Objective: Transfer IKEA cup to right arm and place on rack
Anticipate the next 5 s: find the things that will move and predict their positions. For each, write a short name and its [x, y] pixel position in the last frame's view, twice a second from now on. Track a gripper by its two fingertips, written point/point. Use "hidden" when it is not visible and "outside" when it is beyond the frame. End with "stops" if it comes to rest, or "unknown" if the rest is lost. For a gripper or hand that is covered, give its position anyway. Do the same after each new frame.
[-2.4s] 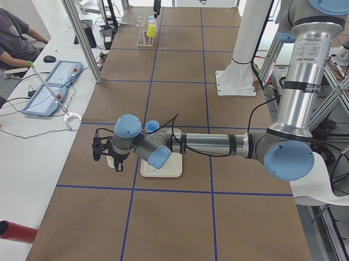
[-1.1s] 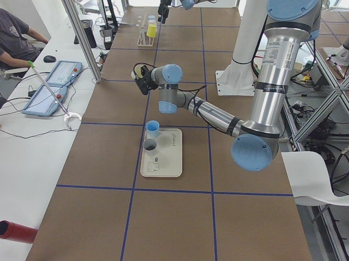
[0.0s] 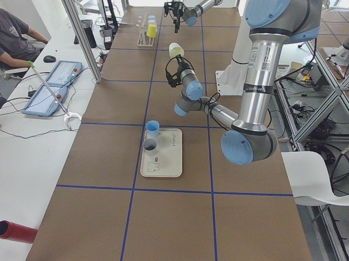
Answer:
cream cup: [176, 51] [183, 48] [190, 45] [193, 42] [193, 41] [195, 41] [197, 40] [198, 40] stops
robot's left gripper: [178, 57]/[178, 57] [188, 54]/[188, 53] [193, 50]/[193, 50] [196, 48]/[196, 47] [195, 46]/[195, 46] [196, 46]/[196, 46] [199, 46]/[199, 46] [200, 46]/[200, 45] stops
robot's right gripper: [174, 24]/[176, 33] [185, 26]/[186, 37] [190, 25]/[191, 38] [193, 25]/[194, 38] [194, 25]/[194, 39] [194, 28]/[194, 41] [194, 28]/[194, 42] [194, 29]/[194, 42] stops

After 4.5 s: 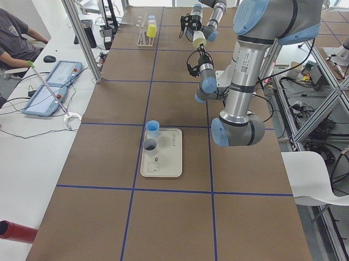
cream cup: [200, 40] [200, 40] [200, 40] [200, 40] [200, 40] [200, 40] [199, 38] [196, 37] [183, 33] [171, 30] [160, 26]
robot's left gripper: [202, 45]/[202, 45] [202, 45]/[201, 45] [201, 45]/[201, 45] [201, 45]/[201, 45] [202, 46]/[200, 42] [204, 50]/[199, 40] [204, 51]/[198, 41] [201, 51]/[195, 41] [186, 52]/[183, 40] [177, 50]/[175, 35] [168, 52]/[167, 36]
robot's right gripper: [193, 30]/[194, 43] [194, 31]/[195, 44] [194, 32]/[195, 43] [194, 33]/[195, 43] [194, 35]/[194, 43] [194, 35]/[194, 43] [194, 33]/[194, 41] [192, 32]/[192, 40] [182, 31]/[182, 38] [168, 30]/[168, 36] [155, 20]/[156, 23]

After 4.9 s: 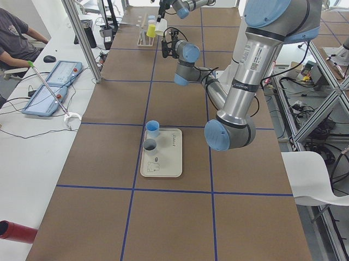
cream cup: [161, 27] [155, 19] [150, 10] [145, 5] [142, 3] [138, 2] [137, 4] [137, 7] [137, 10] [138, 12] [138, 13]
robot's left gripper: [170, 51]/[169, 35] [157, 59]/[157, 43] [146, 68]/[147, 53] [135, 78]/[138, 63] [132, 97]/[138, 85] [137, 110]/[142, 98] [138, 113]/[143, 101] stops
robot's right gripper: [157, 21]/[157, 25] [149, 12]/[150, 14] [145, 6]/[146, 6] [146, 4]/[146, 2] [144, 4]/[143, 1] outside [135, 4]/[134, 1] [134, 7]/[133, 4] [134, 11]/[133, 7] [135, 12]/[134, 9] [136, 14]/[135, 10]

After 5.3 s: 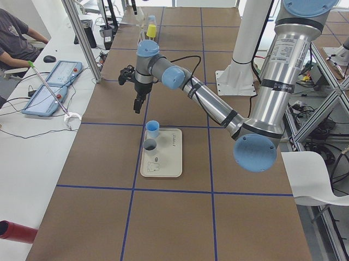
cream cup: [139, 14] [140, 15] [140, 16] [140, 18] [141, 20] stops
robot's left gripper: [138, 113]/[143, 101] [138, 112]/[144, 100] [138, 111]/[144, 99] [138, 111]/[144, 99] [138, 111]/[144, 99] [138, 111]/[144, 99] [138, 112]/[144, 100] [135, 121]/[142, 108] [131, 136]/[137, 122] [128, 144]/[132, 129] [138, 151]/[140, 136]
robot's right gripper: [137, 15]/[136, 12] [138, 16]/[137, 13] [139, 17]/[138, 14] [139, 18]/[138, 15] [139, 18]/[138, 15] [137, 16]/[136, 11] [132, 7]/[131, 2] outside outside outside [153, 1]/outside

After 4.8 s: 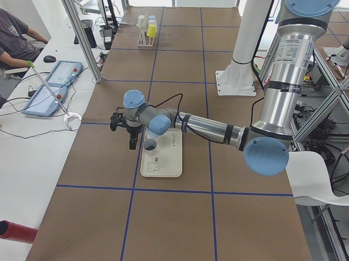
grey cup: [150, 147] [150, 147] [150, 147] [150, 147] [150, 147] [146, 146] [137, 144] [129, 142] [122, 124] [122, 100] [130, 77]
robot's left gripper: [133, 148]/[136, 133] [142, 153]/[144, 139] [144, 156]/[146, 142] [146, 158]/[148, 144] [146, 158]/[148, 148] [148, 151]/[148, 151] [149, 148]/[149, 148] [134, 150]/[134, 150] [124, 129]/[124, 129] [125, 106]/[125, 105] [134, 81]/[134, 81]
robot's right gripper: outside [154, 1]/outside [154, 2]/outside [154, 2]/outside [154, 3]/outside [154, 4]/[156, 1] [154, 4]/[156, 1] [155, 4]/[155, 1] [153, 7]/[155, 4] [153, 9]/[156, 8] [152, 7]/[155, 11]

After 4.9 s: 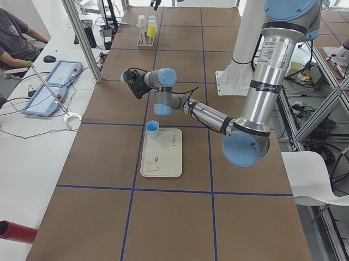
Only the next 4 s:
grey cup: [127, 79] [146, 64] [165, 51] [179, 44] [184, 43] [188, 41] [190, 41] [192, 41] [193, 40]
robot's left gripper: [132, 85]/[132, 84] [150, 65]/[150, 65] [170, 59]/[170, 58] [182, 52]/[181, 51] [187, 48]/[187, 48] [190, 48]/[190, 48] [194, 48]/[194, 48] [196, 48]/[195, 48] [196, 47]/[196, 46]
robot's right gripper: [151, 7]/[155, 11] [156, 8]/[160, 15] [169, 12]/[172, 22] [186, 21]/[188, 33] [191, 22]/[193, 35] [192, 25]/[194, 38] stops

